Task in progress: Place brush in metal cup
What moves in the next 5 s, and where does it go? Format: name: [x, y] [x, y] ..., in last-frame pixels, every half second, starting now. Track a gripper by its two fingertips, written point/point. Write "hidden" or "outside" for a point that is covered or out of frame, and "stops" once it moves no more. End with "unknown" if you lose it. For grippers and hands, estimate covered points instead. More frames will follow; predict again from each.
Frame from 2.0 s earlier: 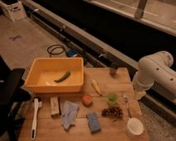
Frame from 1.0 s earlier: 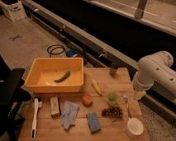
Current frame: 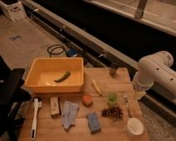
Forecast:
robot's right gripper: [136, 100]/[132, 84] [136, 100]/[130, 83] [121, 101]/[112, 86] [113, 105]/[102, 90] [108, 100]/[94, 88] [88, 98]/[72, 89] [80, 99]/[64, 91] [76, 95]/[59, 90] [65, 98]/[47, 96] [56, 105]/[38, 105] [48, 111]/[29, 112]

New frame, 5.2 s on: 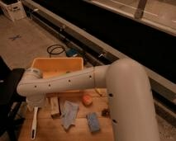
white dish brush: [35, 117] [35, 117] [35, 117] [35, 117] [35, 117] [35, 117] [35, 117] [37, 112] [45, 106] [56, 106] [66, 108]
robot's right gripper: [49, 110]/[30, 111] [49, 110]/[30, 111] [45, 111]/[27, 112] [39, 115]/[20, 117] [41, 116]/[23, 119] [39, 118]/[27, 119] [34, 118]/[32, 118] [34, 115]/[33, 115] [44, 108]/[43, 108] [55, 106]/[54, 106] [66, 110]/[64, 110]

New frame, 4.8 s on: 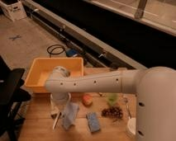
white dish brush: [61, 109] [73, 106] [81, 95] [84, 87] [86, 85] [92, 79] [97, 73] [100, 69] [103, 65] [104, 63] [105, 61]
robot's right gripper: [61, 109]/[60, 109] [74, 109]/[73, 108] [82, 97]/[81, 97] [84, 88]/[83, 88] [84, 88]/[83, 88] [93, 80]/[92, 79] [98, 75]/[97, 74] [101, 72]/[100, 71] [103, 67]/[102, 66] [106, 63]/[105, 62] [106, 63]/[105, 62]

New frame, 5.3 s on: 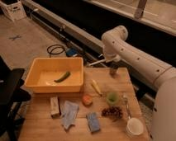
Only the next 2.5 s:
white dish brush: [106, 60] [108, 59] [110, 60] [109, 63] [107, 66] [106, 67]
robot's right gripper: [107, 62]/[106, 61] [108, 61]/[108, 60] [109, 62]/[109, 61] [108, 65]/[107, 64] [106, 67]/[106, 66] [105, 73]/[102, 67]

